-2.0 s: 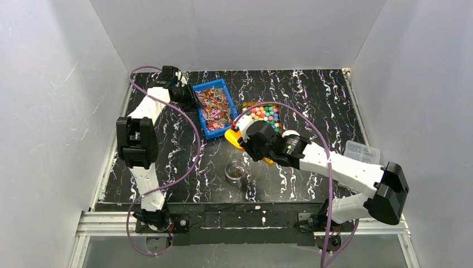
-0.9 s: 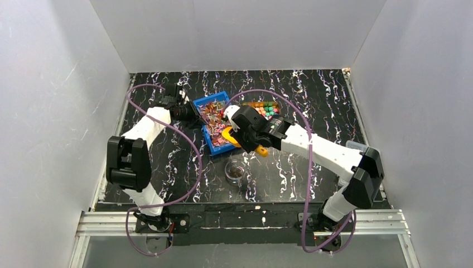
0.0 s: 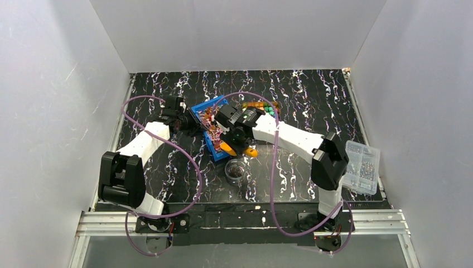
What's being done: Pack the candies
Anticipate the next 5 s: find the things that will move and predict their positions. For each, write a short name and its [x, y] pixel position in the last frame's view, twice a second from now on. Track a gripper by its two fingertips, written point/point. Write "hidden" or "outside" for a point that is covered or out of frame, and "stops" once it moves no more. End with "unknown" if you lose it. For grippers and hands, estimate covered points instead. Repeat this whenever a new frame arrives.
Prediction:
orange scoop: [237, 150] [229, 144] [225, 143] [225, 144] [227, 142] [228, 139] [233, 145] [240, 152] [246, 159] [253, 170] [257, 179]
robot's left gripper: [206, 130]/[207, 129] [206, 130]/[207, 129] [206, 130]/[208, 129] [205, 131]/[211, 127] [203, 130]/[212, 126] [196, 135]/[208, 131] [193, 149]/[206, 146] [193, 157]/[205, 156] [193, 160]/[204, 160] [189, 158]/[201, 159] [188, 156]/[200, 157]
robot's right gripper: [238, 154]/[242, 149] [230, 148]/[235, 144] [223, 144]/[228, 141] [223, 143]/[228, 140] [226, 142]/[230, 139] [229, 142]/[233, 138] [235, 143]/[239, 139] [237, 144]/[242, 140] [243, 155]/[247, 150] [249, 168]/[253, 163] [256, 181]/[261, 176]

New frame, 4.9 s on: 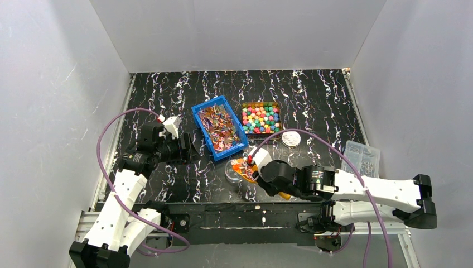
orange scoop: [258, 178] [255, 181] [253, 182] [251, 178] [251, 175] [250, 167] [243, 157] [238, 150] [233, 146] [229, 143] [227, 143]
robot's right gripper: [259, 183]/[263, 178] [261, 188]/[265, 183] [256, 187]/[260, 182] [257, 185]/[261, 180] [259, 183]/[263, 178] [256, 175]/[260, 170] [246, 161]/[251, 156] [241, 154]/[246, 150] [234, 148]/[239, 144] [231, 147]/[236, 143] [227, 144]/[232, 140]

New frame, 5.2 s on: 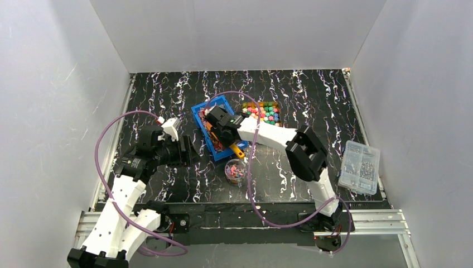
orange scoop: [226, 143] [224, 139] [229, 139] [231, 141] [241, 158] [254, 172] [259, 179] [258, 182] stops
robot's right gripper: [227, 143]/[231, 140] [225, 142]/[229, 139] [231, 144]/[236, 141] [233, 147]/[238, 143] [245, 164]/[249, 159] [260, 180]/[265, 175] [261, 185]/[265, 179] [261, 187]/[265, 181] [259, 187]/[263, 183] stops

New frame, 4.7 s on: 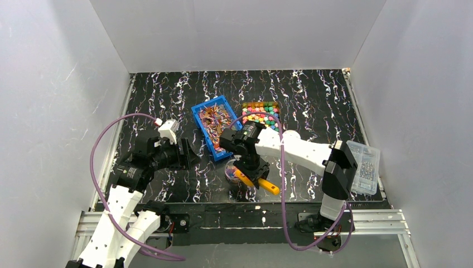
orange scoop: [256, 181] [255, 181] [255, 181] [255, 181] [256, 183] [250, 189] [241, 193] [234, 194] [234, 192] [236, 190] [238, 185]
robot's left gripper: [189, 157]/[200, 159] [190, 157]/[200, 159] [190, 158]/[201, 159] [190, 158]/[201, 159] [191, 158]/[201, 160] [197, 161]/[207, 163] [202, 169]/[210, 170] [201, 178]/[208, 180] [201, 181]/[207, 183] stops
robot's right gripper: [258, 187]/[263, 183] [257, 187]/[262, 182] [258, 186]/[263, 182] [256, 187]/[261, 183] [260, 186]/[265, 182] [263, 189]/[267, 184] [251, 195]/[253, 188] [246, 192]/[247, 184] [237, 195]/[238, 187] stops

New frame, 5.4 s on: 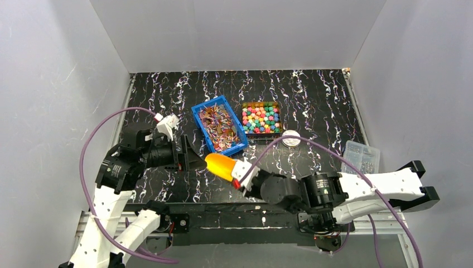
orange scoop: [239, 176] [255, 141] [269, 126] [271, 125] [272, 124] [271, 124] [269, 124] [263, 124] [263, 124] [266, 126] [269, 122]
robot's left gripper: [194, 161]/[206, 163] [182, 152]/[199, 155] [183, 162]/[201, 164] [187, 158]/[204, 161] stops
robot's right gripper: [241, 177]/[244, 170] [255, 142]/[260, 136] [273, 127]/[277, 122] [281, 130]/[284, 125] [280, 128]/[283, 123] [277, 129]/[280, 124] [271, 128]/[274, 124] [262, 125]/[266, 121] [264, 128]/[268, 124] [268, 127]/[272, 123] [273, 125]/[278, 121]

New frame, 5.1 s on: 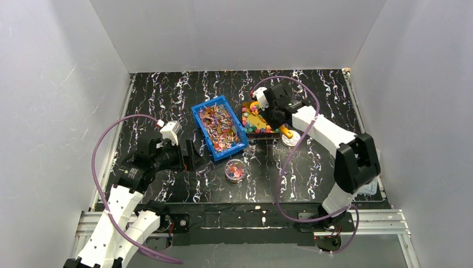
orange scoop: [270, 121] [273, 124] [259, 151] [258, 172] [261, 181] [259, 180] [258, 179] [257, 180] [257, 182] [255, 182] [252, 181]
robot's right gripper: [272, 125]/[276, 121] [275, 130]/[280, 126] [258, 161]/[262, 156] [262, 179]/[266, 174] [262, 184]/[266, 178] [261, 184]/[265, 178] [261, 184]/[266, 179] [261, 183]/[265, 178] [260, 187]/[264, 182] stops

